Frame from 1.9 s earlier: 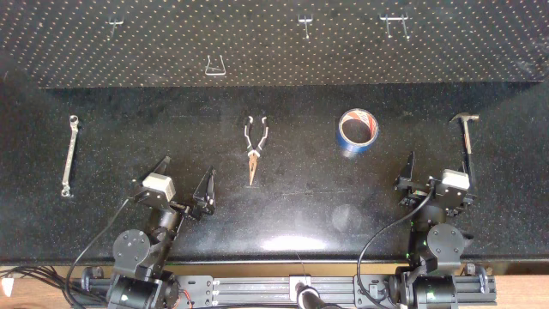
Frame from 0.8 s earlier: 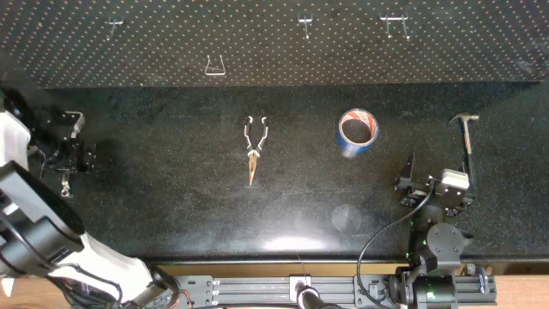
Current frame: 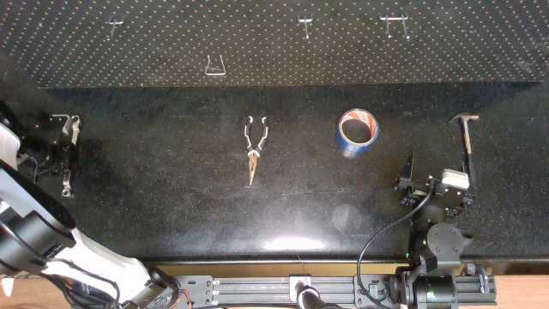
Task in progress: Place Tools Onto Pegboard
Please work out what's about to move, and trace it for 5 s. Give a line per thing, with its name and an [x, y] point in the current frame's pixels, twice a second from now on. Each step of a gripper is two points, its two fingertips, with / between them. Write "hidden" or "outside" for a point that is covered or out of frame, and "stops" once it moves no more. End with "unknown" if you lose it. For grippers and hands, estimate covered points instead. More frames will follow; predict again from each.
silver ring wrench: [71, 156] [118, 97] [127, 71] [133, 51] stops
needle-nose pliers: [255, 149] [255, 149] [255, 149] [255, 149] [255, 149] [255, 149] [255, 149] [254, 135] hidden [213, 65] [213, 65]
left gripper: [69, 156]/[75, 157] [116, 102]/[122, 101] [111, 83]/[137, 82] [125, 77]/[167, 77] [217, 129]/[255, 129] [242, 132]/[276, 131] [244, 133]/[271, 132] [236, 104]/[256, 103] [198, 45]/[223, 43] [185, 53]/[224, 46] [139, 138]/[184, 132]

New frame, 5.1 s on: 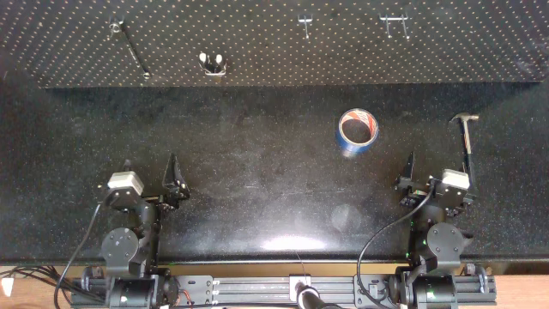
blue tape roll: [357, 131] [357, 131] [339, 97] [320, 62] [301, 32] [298, 39] [305, 37] stops
claw hammer: [468, 148] [468, 148] [468, 148] [468, 148] [468, 148] [468, 148] [468, 148] [468, 148] [467, 148] [443, 117] [396, 51]
right gripper: [413, 150]/[463, 160] [406, 154]/[455, 160] [355, 111]/[402, 108] [305, 68]/[349, 57] [278, 40]/[320, 30] [269, 53]/[315, 41] [443, 154]/[481, 151] [460, 157]/[478, 155] [462, 154]/[474, 153] [439, 125]/[447, 124] [390, 85]/[406, 82]

